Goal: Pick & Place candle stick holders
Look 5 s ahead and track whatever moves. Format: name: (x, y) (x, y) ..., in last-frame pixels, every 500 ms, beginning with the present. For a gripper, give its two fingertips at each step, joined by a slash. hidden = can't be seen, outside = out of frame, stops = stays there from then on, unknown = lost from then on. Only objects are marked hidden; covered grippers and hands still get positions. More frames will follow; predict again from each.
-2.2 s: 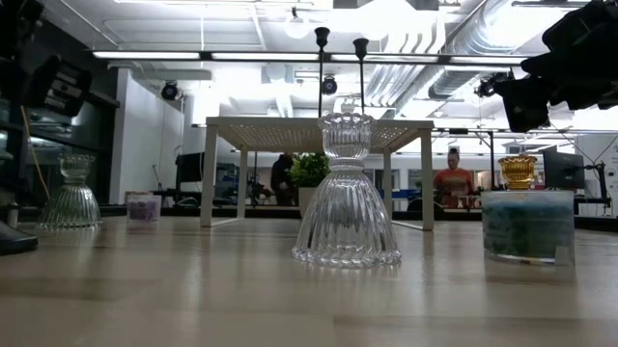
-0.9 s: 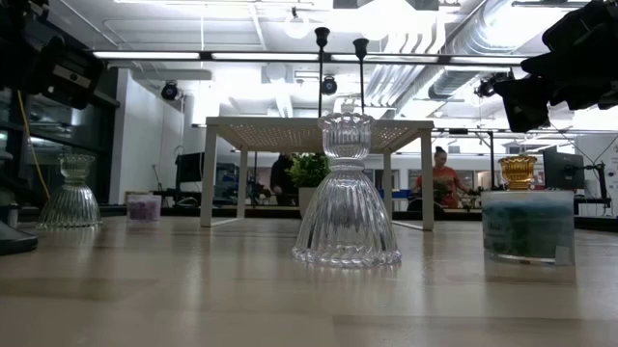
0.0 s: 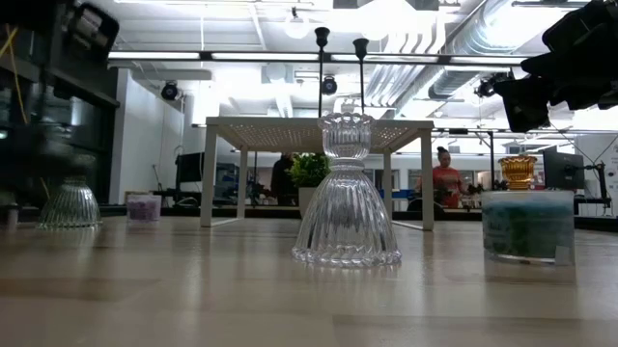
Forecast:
black metal candlestick holder: (41, 82) (139, 39) (221, 25) (262, 53) (270, 73) (269, 80) stops
robot's left gripper: outside outside outside (264, 34)/(264, 34) (272, 65)/(272, 65) (271, 70)/(271, 69) (272, 75)/(272, 75) (271, 80)/(275, 79) (270, 79)/(279, 76) (252, 68)/(265, 64) (183, 86)/(197, 79)

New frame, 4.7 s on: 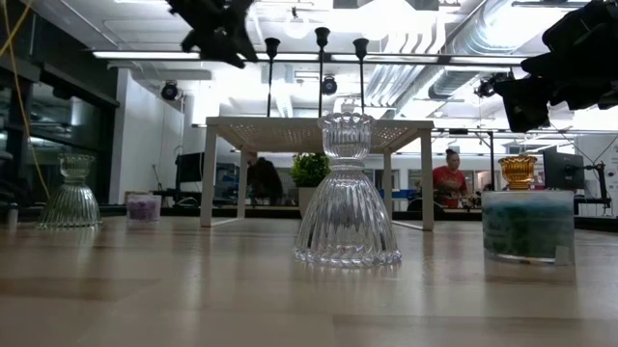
pale green glass candlestick holder: (71, 192) (71, 192) (71, 192) (71, 192) (71, 192) (71, 192) (70, 192) (69, 192) (67, 191) (74, 178) (96, 145)
robot's left gripper: (241, 63)/(252, 59) (148, 99)/(162, 93) (103, 134)/(121, 126) (83, 131)/(101, 125) (60, 135)/(77, 135) (61, 148)/(75, 152) (58, 153)/(73, 158) (62, 156)/(69, 158) (64, 163)/(71, 165) (63, 162)/(66, 163) (72, 154)/(73, 154)

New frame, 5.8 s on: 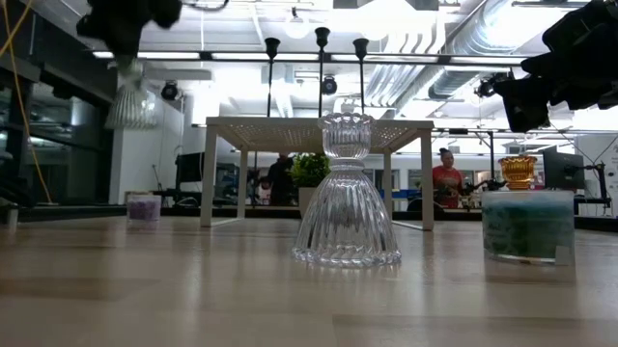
pale green glass candlestick holder: (131, 93) (184, 87) (237, 81) (248, 86) (263, 92) (264, 95) (261, 97) stops
robot's left gripper: (130, 65)/(131, 64) (188, 43)/(189, 42) (237, 59)/(238, 58) (237, 66)/(239, 66) (254, 75)/(256, 75) (253, 79)/(255, 78) (251, 81)/(253, 81) (248, 83)/(255, 81) (246, 85)/(254, 83) (248, 67)/(256, 65) (224, 24)/(229, 22)

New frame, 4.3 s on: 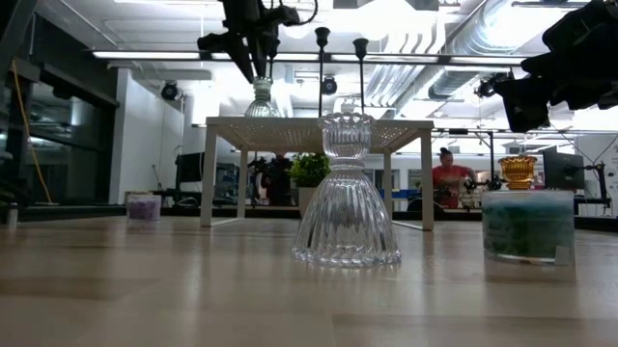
clear ribbed glass candlestick holder: (347, 191) (347, 191) (347, 191) (347, 191) (347, 191) (355, 191) (369, 190) (383, 190) (385, 190) (384, 190) (425, 85)
robot's left gripper: (250, 81)/(258, 79) (235, 45)/(242, 43) (225, 7)/(227, 4) (219, 39)/(213, 32) (251, 131)/(237, 120) (346, 170)/(353, 168) (390, 162)/(415, 159) (394, 167)/(423, 163) (396, 167)/(420, 163) (399, 167)/(414, 164) (422, 73)/(445, 64)

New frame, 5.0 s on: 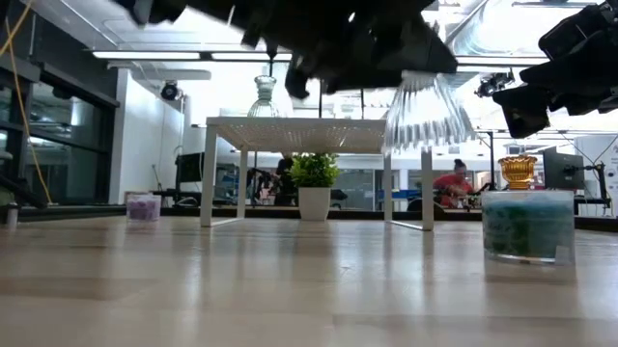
clear ribbed glass candlestick holder: (425, 85) (382, 29) (355, 54) (332, 77) (324, 86) (320, 93) (313, 97) (306, 100) (303, 101) stops
robot's left gripper: (422, 73)/(445, 64) (377, 15)/(398, 14) (339, 47)/(356, 49) (324, 67)/(339, 69) (318, 71)/(332, 73) (316, 77)/(330, 79) (307, 84)/(321, 87) (301, 89)/(315, 92) (298, 91)/(312, 94) (293, 96)/(307, 99) (291, 97)/(306, 100)

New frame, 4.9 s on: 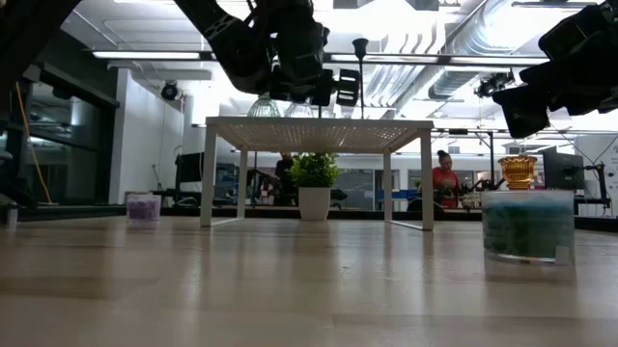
pale green glass candlestick holder: (264, 100) (252, 97) stops
robot's left gripper: (292, 97)/(306, 100) (290, 98)/(307, 102) (294, 97)/(311, 101) (290, 94)/(318, 99) (297, 82)/(329, 89) (311, 55)/(345, 70) (319, 35)/(342, 49) (337, 24)/(340, 26) (398, 15)/(398, 15) (285, 59)/(285, 59) (172, 95)/(172, 95)

